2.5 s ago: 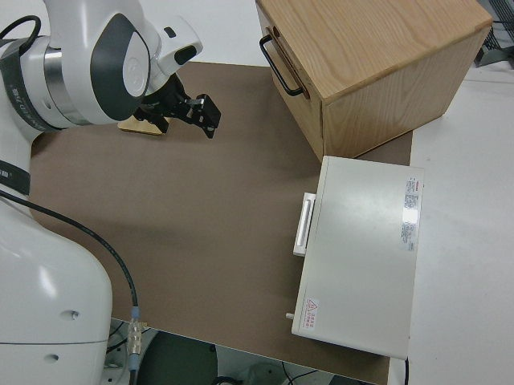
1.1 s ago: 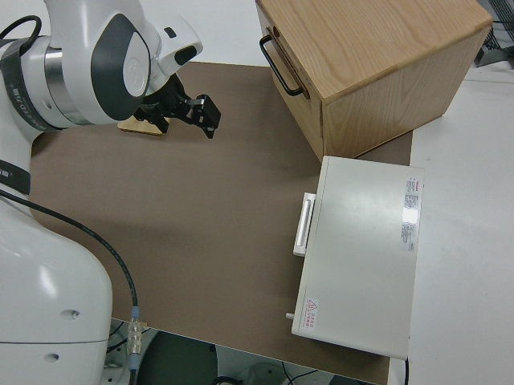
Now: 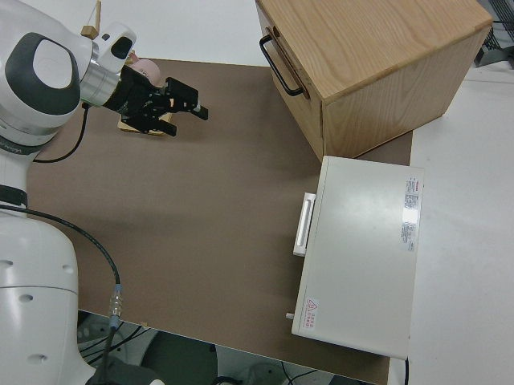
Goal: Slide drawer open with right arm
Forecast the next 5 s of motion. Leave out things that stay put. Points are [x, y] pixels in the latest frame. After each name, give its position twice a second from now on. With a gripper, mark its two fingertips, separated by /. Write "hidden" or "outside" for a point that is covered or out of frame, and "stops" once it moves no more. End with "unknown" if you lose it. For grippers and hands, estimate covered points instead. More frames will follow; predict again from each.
wooden drawer with black handle: [342, 49] [342, 49] [342, 49] [342, 49] [342, 49] [342, 49] [342, 49] [341, 50] [334, 53] [310, 64] [287, 75]
robot's right gripper: [207, 117]/[177, 132] [209, 98]/[197, 126] [210, 79]/[211, 111] [223, 62]/[230, 94] [243, 55]/[251, 85] [261, 48]/[267, 74] [272, 46]/[277, 66] [276, 54]/[277, 59] [269, 57]/[270, 62] [244, 70]/[245, 75] [218, 83]/[220, 88]

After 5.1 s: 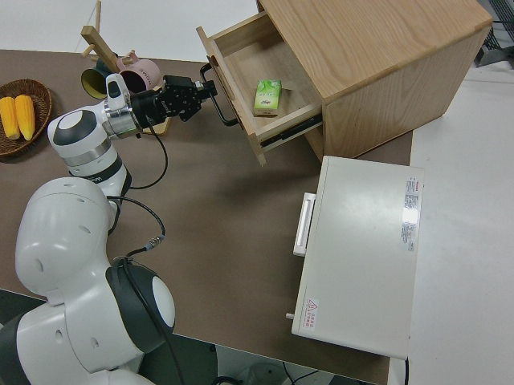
wooden drawer with black handle: [284, 76] [268, 85] [251, 93] [236, 101] stops
small green carton: [267, 98] [251, 106] [235, 115] [220, 123] stops
robot's right gripper: [215, 84]/[216, 89] [184, 100]/[186, 105] [169, 109]/[171, 114] [165, 112]/[167, 117] [165, 113]/[167, 117] [149, 108]/[158, 127] [139, 112]/[149, 136] [130, 120]/[124, 141] [149, 121]/[123, 134] [191, 127]/[150, 125] [228, 143]/[186, 134]

